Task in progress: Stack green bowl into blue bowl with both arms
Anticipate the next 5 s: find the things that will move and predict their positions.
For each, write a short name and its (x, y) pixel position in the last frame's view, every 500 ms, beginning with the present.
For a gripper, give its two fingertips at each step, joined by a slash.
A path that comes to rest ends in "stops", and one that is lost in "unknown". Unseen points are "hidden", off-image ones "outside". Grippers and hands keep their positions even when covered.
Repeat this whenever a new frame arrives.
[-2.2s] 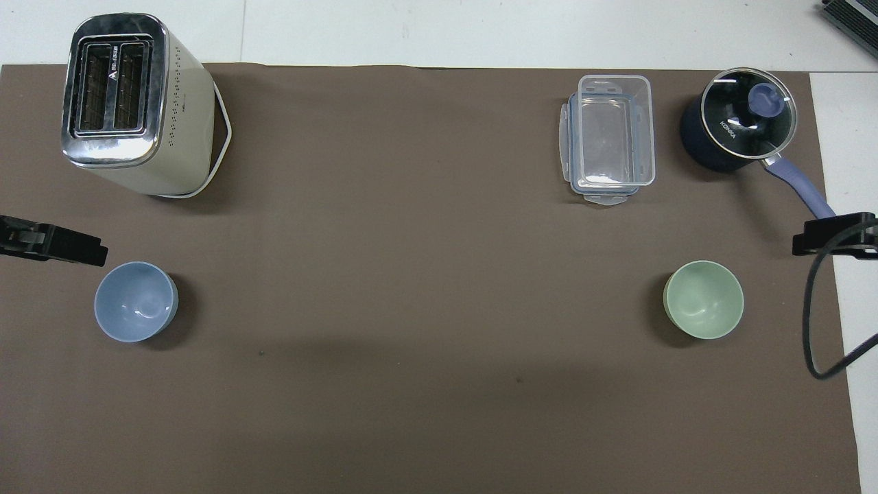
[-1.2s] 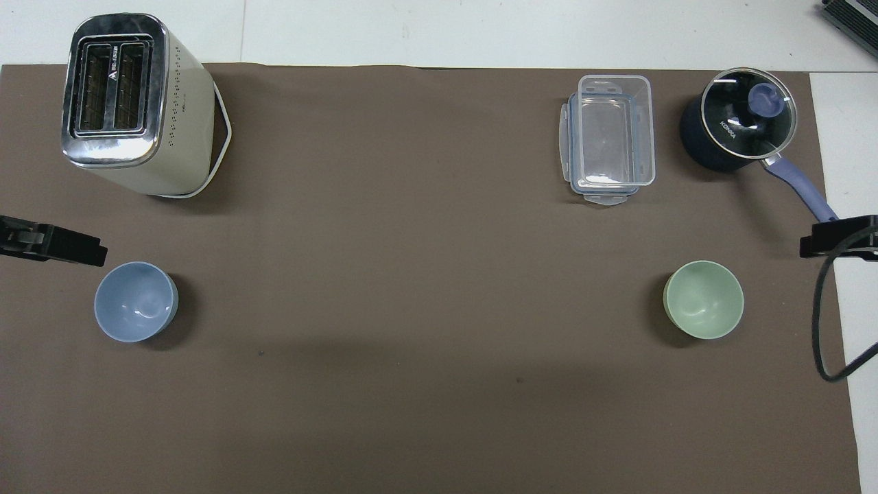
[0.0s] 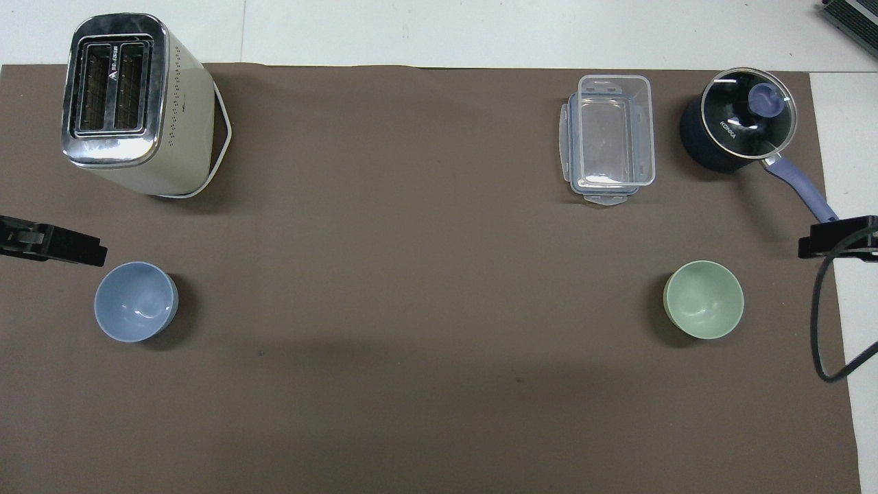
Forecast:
robot's left gripper: (96, 255)/(18, 245) (96, 255)/(18, 245) (96, 255)/(18, 245) (96, 255)/(18, 245) (88, 255)/(9, 246) (93, 259)/(18, 253) (97, 259)/(30, 254) (83, 269)/(28, 264) (97, 286)/(55, 283) (116, 285)/(83, 285) (124, 288)/(98, 288)

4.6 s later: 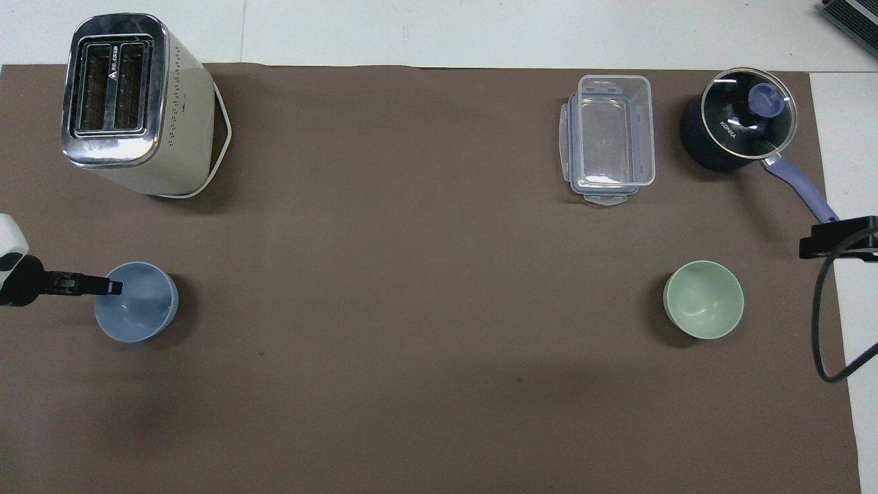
blue bowl: (136, 302) (138, 302) (140, 299) (143, 294) (205, 289) (310, 284) (418, 309) (447, 317) (448, 319) stops
robot's left gripper: (119, 286)/(88, 286) (124, 287)/(99, 288) (111, 290)/(109, 290) (120, 284)/(118, 284) (204, 278)/(202, 277) (323, 280)/(321, 280) (399, 310)/(397, 310) (414, 314)/(412, 314) (413, 318)/(411, 318) (418, 317)/(403, 318) (421, 306)/(371, 310)
robot's right gripper: outside/(809, 248) outside/(809, 248) outside/(809, 248) outside/(809, 248) outside/(809, 248) outside/(810, 248) outside/(811, 248) outside/(811, 248) outside/(812, 248) outside/(812, 248) (870, 254)/(793, 245)

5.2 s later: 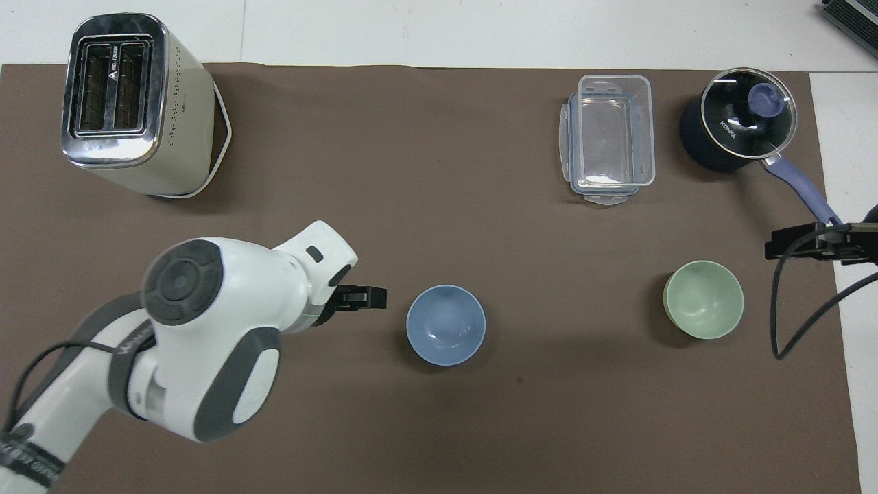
green bowl: (704, 299) (704, 299) (704, 299) (704, 299) (704, 299) (704, 299) (712, 290) (716, 274) (663, 278) (591, 285) (537, 300)
robot's left gripper: (377, 297)/(323, 299) (270, 266)/(207, 256) (149, 235)/(78, 224) (106, 225)/(29, 212) (109, 234)/(33, 220) (104, 244)/(27, 230) (100, 245)/(23, 230) (98, 248)/(21, 234) stops
robot's right gripper: (843, 254)/(772, 249) (805, 260)/(744, 259) (778, 271)/(726, 273) (757, 284)/(711, 286) (755, 285)/(717, 288) (741, 284)/(726, 286) (747, 272)/(746, 273) (760, 263)/(758, 263) (706, 261)/(704, 262) (628, 276)/(626, 277) (529, 296)/(526, 297)

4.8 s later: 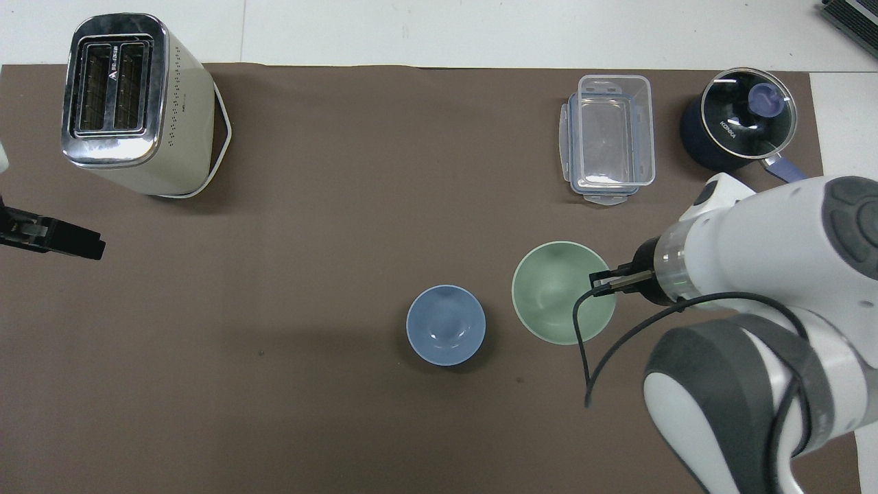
green bowl: (564, 292) (490, 313) (451, 329) stops
robot's right gripper: (565, 289)/(562, 289) (505, 308)/(503, 309) (490, 319)/(488, 320) (486, 314)/(484, 314) (485, 312)/(483, 312) (486, 313)/(484, 314) (486, 313)/(484, 314) (485, 313)/(483, 314) (490, 312)/(477, 314) (530, 288)/(479, 296) (635, 248)/(574, 247)

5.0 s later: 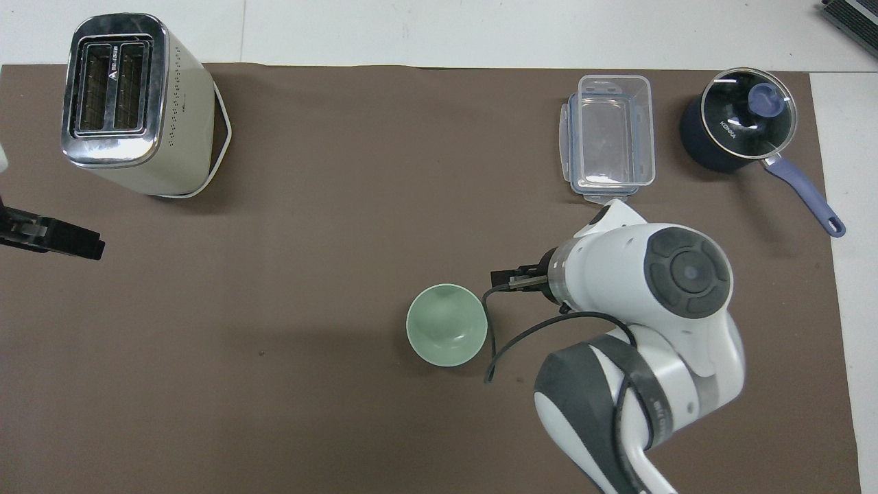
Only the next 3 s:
robot's right gripper: (642, 247)/(581, 245) (757, 253)/(691, 238) (830, 250)/(755, 230) outside/(867, 238) outside/(811, 249) outside/(822, 249) outside/(823, 245)

